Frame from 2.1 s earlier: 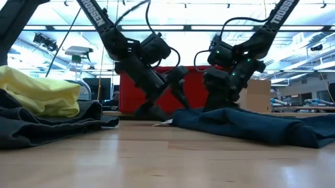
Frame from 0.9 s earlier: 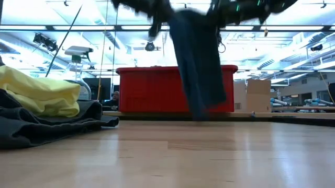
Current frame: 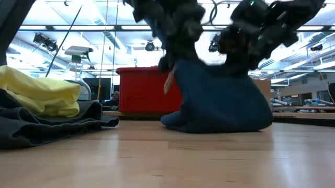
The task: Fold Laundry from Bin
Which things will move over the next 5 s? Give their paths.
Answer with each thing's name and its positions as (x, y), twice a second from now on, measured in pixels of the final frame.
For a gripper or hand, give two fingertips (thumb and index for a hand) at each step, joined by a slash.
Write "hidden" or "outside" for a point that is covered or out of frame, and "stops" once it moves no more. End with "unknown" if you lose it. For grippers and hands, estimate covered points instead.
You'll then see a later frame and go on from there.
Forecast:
navy blue garment: (221, 101) (213, 108) (210, 112) (209, 116) (262, 118) (317, 123) (329, 126) stops
robot's left gripper: (199, 69)/(200, 67) (191, 111)/(193, 109) (175, 97)/(183, 91) (165, 79)/(173, 73) (156, 66)/(163, 61) (157, 64)/(164, 60) (160, 62)/(167, 59) (149, 58)/(155, 55) (149, 72)/(154, 69) (141, 83)/(145, 79) (145, 77)/(150, 75)
robot's right gripper: (216, 84)/(216, 85) (216, 105)/(221, 111) (211, 93)/(216, 99) (199, 84)/(201, 89) (242, 132)/(241, 134) outside outside (234, 47)/(238, 54) (192, 38)/(196, 42) (190, 74)/(195, 75) (191, 78)/(195, 81)

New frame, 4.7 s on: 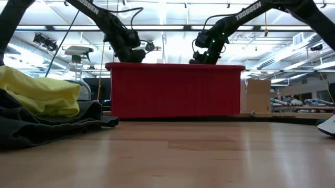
turquoise garment: hidden hidden hidden hidden hidden (185, 44) (197, 35) (222, 68) (212, 108) (205, 117) (205, 117)
hand on the right: outside outside (294, 57)/(309, 50) (320, 95)/(329, 87) outside outside outside outside outside outside outside
robot's left gripper: (137, 84)/(141, 81) (150, 71)/(154, 69) (153, 76)/(157, 75) (158, 100)/(162, 98) (157, 87)/(161, 86) (154, 52)/(157, 50) (166, 33)/(169, 30) (172, 38)/(178, 31) (156, 48)/(163, 43) (153, 85)/(156, 80) (173, 86)/(173, 86)
robot's right gripper: (196, 83)/(201, 84) (186, 75)/(190, 77) (183, 87)/(187, 88) (186, 102)/(189, 103) (187, 99)/(188, 99) (192, 37)/(192, 37) (201, 11)/(201, 11) (221, 32)/(221, 32) (214, 95)/(214, 96) (210, 82)/(214, 89) (224, 79)/(225, 86)

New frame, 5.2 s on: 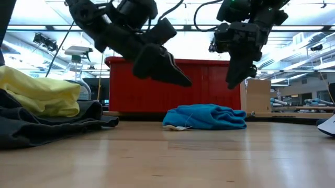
turquoise garment: (205, 117) (207, 118) (201, 113) (174, 78) (163, 45) (151, 29) (148, 30) (153, 41) (167, 61) (188, 87) (209, 113)
robot's left gripper: (191, 82)/(190, 84) (212, 99)/(209, 109) (208, 113)/(207, 117) (191, 39)/(191, 39) outside outside outside outside (183, 18)/(184, 17) (186, 94)/(187, 92) (188, 107)/(189, 106)
robot's right gripper: (228, 82)/(230, 88) (247, 84)/(248, 91) (248, 89)/(250, 93) (224, 40)/(226, 49) (219, 20)/(218, 29) (190, 3)/(192, 20) outside/(184, 9) outside (202, 30)/(203, 30) (241, 80)/(241, 83) (228, 106)/(230, 108)

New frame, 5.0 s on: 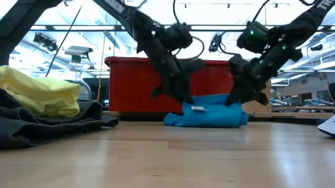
turquoise garment: (209, 113) (193, 115) (184, 116) (186, 118) (190, 118) (184, 118) (199, 111) (230, 98) (254, 88) hidden hidden
robot's left gripper: (188, 107)/(189, 106) (184, 107)/(185, 107) (167, 110)/(171, 110) (137, 100)/(150, 100) (155, 85)/(166, 77) (167, 108)/(178, 100) (153, 134)/(165, 133) (159, 104)/(170, 101) (167, 71)/(176, 65) (174, 70)/(183, 61) (173, 70)/(183, 61)
robot's right gripper: (228, 106)/(230, 108) (222, 97)/(226, 103) (190, 98)/(193, 99) (177, 125)/(184, 127) (191, 85)/(200, 94) (202, 109)/(209, 117) (184, 121)/(191, 134) (195, 108)/(196, 111) (260, 51)/(260, 55) outside outside

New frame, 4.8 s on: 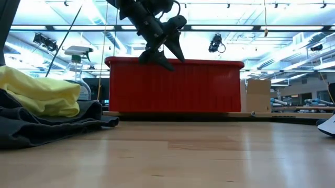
navy blue garment: (329, 126) (328, 125) (325, 124) (325, 123) (322, 124) (317, 125) (312, 124) (308, 123) (303, 123) (298, 123) (298, 123)
turquoise garment: hidden hidden hidden hidden hidden (325, 100) (319, 98) (315, 100) (314, 103) (310, 102) (310, 102)
red plastic bin: (175, 85) (175, 85) (175, 85) (175, 85) (175, 85) (175, 85) (175, 85) (175, 85) (175, 85) (175, 87) (175, 92)
robot's left gripper: (173, 70)/(183, 61) (172, 71)/(182, 63) (169, 73)/(180, 65) (169, 73)/(179, 65) (168, 73)/(179, 65) (169, 73)/(179, 64) (169, 73)/(179, 64) (174, 65)/(183, 56) (161, 44)/(169, 37) (152, 66)/(160, 62) (150, 71)/(155, 68)
robot's right gripper: outside outside outside outside outside outside (334, 82)/(327, 86) (324, 77)/(319, 84) (285, 96)/(284, 101) (209, 29)/(210, 36) (190, 61)/(194, 63)

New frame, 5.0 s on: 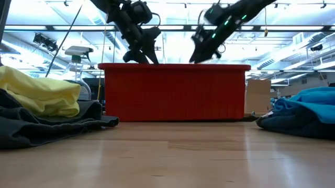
navy blue garment: (298, 123) (298, 123) (298, 123) (298, 123) (298, 123) (298, 123) (298, 123) (300, 123) (303, 123) (312, 124) (312, 124)
turquoise garment: (310, 102) (310, 102) (310, 102) (310, 102) (310, 102) (310, 102) (310, 102) (312, 103) (316, 103) (326, 103) (326, 102)
red plastic bin: (175, 92) (174, 90) (174, 86) (171, 86) (169, 87) (168, 89) stops
white towel: hidden hidden hidden hidden hidden hidden (192, 93) (194, 101) (195, 112) stops
hand on the right: outside (308, 57)/(294, 51) (291, 83)/(296, 84) (275, 48)/(277, 46) outside outside outside outside outside outside outside
robot's left gripper: (150, 71)/(155, 68) (149, 72)/(154, 69) (152, 68)/(156, 65) (150, 69)/(154, 66) (146, 68)/(150, 67) (145, 36)/(150, 32) (156, 17)/(160, 9) (151, 27)/(155, 20) (157, 58)/(158, 51) (176, 102)/(176, 101) (174, 110)/(175, 107)
robot's right gripper: (190, 61)/(194, 63) (180, 90)/(188, 93) (179, 108)/(190, 112) (178, 109)/(179, 110) (183, 43)/(183, 43) (198, 17)/(198, 19) (200, 42)/(198, 45) (218, 74)/(224, 80) (294, 105)/(299, 108) (283, 77)/(292, 86) (236, 101)/(247, 106)

